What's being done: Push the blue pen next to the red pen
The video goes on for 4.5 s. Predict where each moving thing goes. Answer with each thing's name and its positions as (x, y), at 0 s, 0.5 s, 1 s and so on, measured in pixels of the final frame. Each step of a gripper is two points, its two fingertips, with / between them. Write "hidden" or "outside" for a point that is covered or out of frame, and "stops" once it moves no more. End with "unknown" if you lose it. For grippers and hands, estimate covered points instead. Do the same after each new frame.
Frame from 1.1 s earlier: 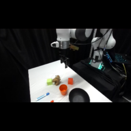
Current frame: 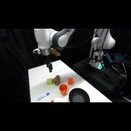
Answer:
black robot gripper: (51, 72)/(48, 67) (44, 78)/(41, 73) (41, 84)/(39, 81) (42, 88)/(41, 87) (43, 92)/(43, 90) (44, 94)/(43, 93) (46, 97)/(45, 95) (48, 99)/(47, 98) (49, 101)/(48, 99) (51, 98)/(49, 96)

